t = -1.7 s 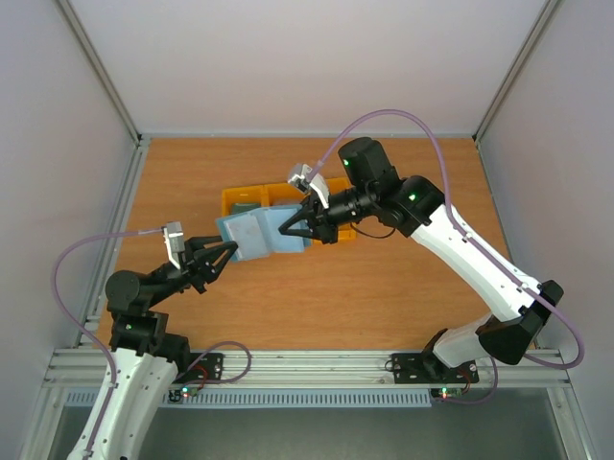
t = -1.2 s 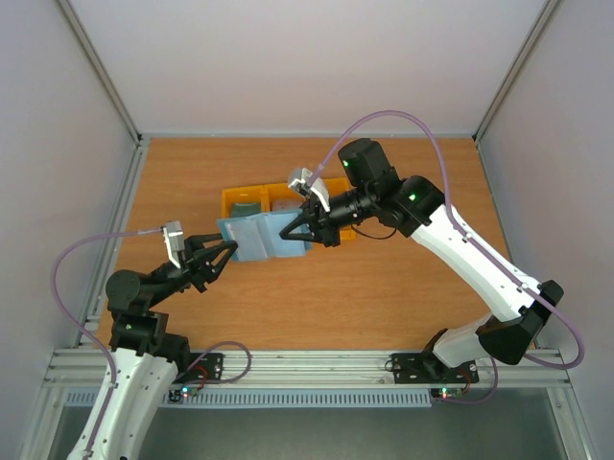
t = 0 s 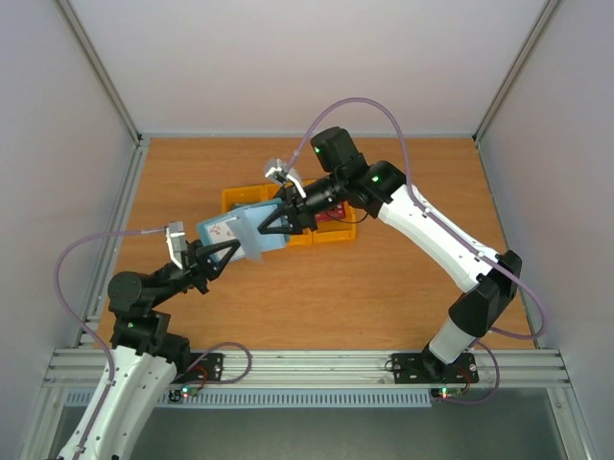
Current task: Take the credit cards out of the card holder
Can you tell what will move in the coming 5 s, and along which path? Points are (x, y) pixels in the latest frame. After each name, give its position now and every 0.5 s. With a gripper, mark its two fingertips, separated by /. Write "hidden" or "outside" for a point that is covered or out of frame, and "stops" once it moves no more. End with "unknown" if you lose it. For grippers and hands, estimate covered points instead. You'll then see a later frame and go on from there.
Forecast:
blue card holder: (244, 230) (240, 230) (240, 229) (253, 228) (266, 227) (262, 233) (259, 234) (255, 234) (255, 237) (257, 240) (259, 241)
white floral card: (224, 239) (223, 236) (224, 235) (239, 234) (254, 234) (251, 240) (247, 242) (243, 243) (245, 246) (248, 248) (250, 249)
robot's left gripper: (239, 238)/(239, 239) (238, 236)/(238, 237) (238, 236)/(238, 237) (240, 242)/(241, 244) (241, 241)/(245, 254) (238, 235)/(243, 246) (240, 240)/(240, 240) (232, 237)/(232, 238) (240, 242)/(240, 243) stops
robot's right gripper: (260, 233)/(256, 219) (247, 245)/(253, 200) (243, 227)/(245, 214) (269, 225)/(269, 223) (271, 224)/(271, 222) (265, 228)/(265, 226) (287, 219)/(287, 209) (275, 239)/(276, 223) (244, 224)/(248, 211) (265, 231)/(267, 220) (269, 255)/(268, 242)

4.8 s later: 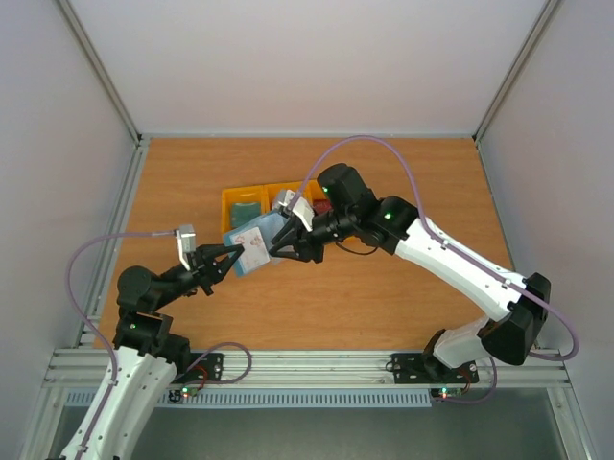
robot's right gripper: (271, 253)/(270, 241) (262, 247)/(261, 235) (244, 245)/(245, 231) (265, 236)/(267, 221) (275, 256)/(275, 241) (249, 249)/(249, 239) (260, 248)/(259, 241) (261, 251)/(259, 240) (259, 244)/(257, 233) (259, 255)/(258, 251) (264, 249)/(264, 249)

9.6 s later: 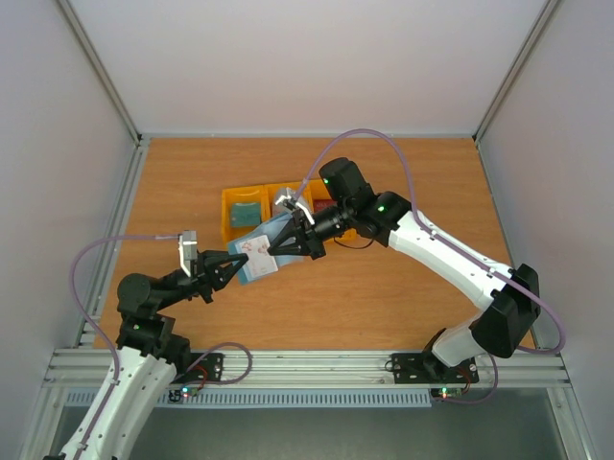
blue card holder: (265, 247) (260, 243) (255, 238) (245, 232) (229, 227) (214, 224) (200, 220) (200, 220) (200, 220) (210, 218) (247, 235)
white floral card: (258, 256) (266, 248) (273, 241) (281, 230) (282, 222) (284, 214) (285, 207) stops
robot's left gripper: (247, 253)/(247, 253) (248, 254)/(248, 254) (247, 252)/(247, 252) (231, 235)/(231, 235) (196, 231)/(196, 231) (189, 231)/(189, 231) (188, 231)/(188, 231) (188, 231)/(189, 231) (189, 231)/(189, 231) (198, 229)/(198, 229) (231, 245)/(231, 245)
robot's right gripper: (270, 250)/(270, 250) (271, 251)/(271, 251) (281, 239)/(281, 239) (291, 226)/(291, 226) (304, 194)/(304, 194) (291, 194)/(291, 194) (288, 197)/(288, 197) (286, 199)/(287, 200) (280, 194)/(288, 205) (259, 159)/(272, 160) (284, 226)/(280, 202)

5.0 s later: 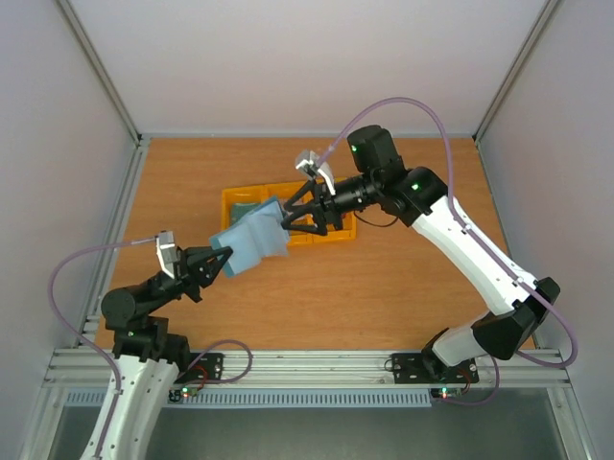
blue card holder: (250, 237) (257, 248) (257, 248) (257, 248) (254, 243) (242, 229) (235, 236) (233, 250) (231, 254) (224, 255) (221, 254)
robot's left gripper: (232, 246)/(232, 247) (238, 258)/(238, 258) (237, 258)/(237, 259) (238, 260)/(238, 261) (232, 244)/(232, 244) (233, 236)/(240, 250) (236, 238)/(241, 246) (238, 244)/(239, 244) stops
robot's right gripper: (285, 229)/(281, 204) (289, 244)/(283, 218) (284, 257)/(273, 220) (289, 257)/(276, 219) (273, 245)/(271, 241) (258, 231)/(259, 229) (251, 233)/(251, 230) (265, 257)/(264, 238) (257, 259)/(257, 229) (242, 267)/(249, 220) (221, 265)/(232, 219)

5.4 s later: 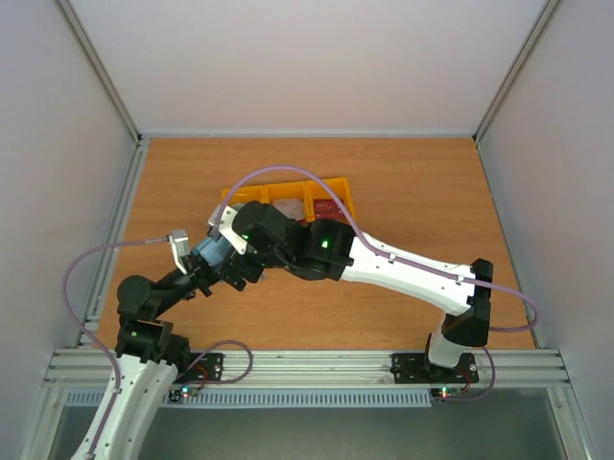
blue card holder: (220, 254) (218, 254) (227, 249) (255, 225) (248, 241) (241, 238) (235, 234) (240, 235) (243, 240) (247, 240) (250, 239)
white floral card: hidden hidden (232, 251) (252, 227) (238, 246) (236, 241) (235, 236) (240, 241) (242, 247) (249, 244) (262, 238)
robot's left gripper: (236, 244)/(236, 244) (236, 243)/(236, 243) (236, 244)/(236, 244) (236, 241)/(243, 258) (237, 240)/(242, 249) (238, 244)/(239, 245) (229, 239)/(230, 239) (243, 248)/(243, 249) stops
robot's right gripper: (218, 273)/(227, 227) (223, 261)/(231, 229) (235, 240)/(236, 239) (261, 220)/(261, 219) (247, 242)/(247, 240) (292, 207)/(298, 196) (235, 251)/(234, 238) (257, 233)/(259, 225) (252, 250)/(252, 245) (259, 242)/(259, 242) (273, 233)/(273, 233)

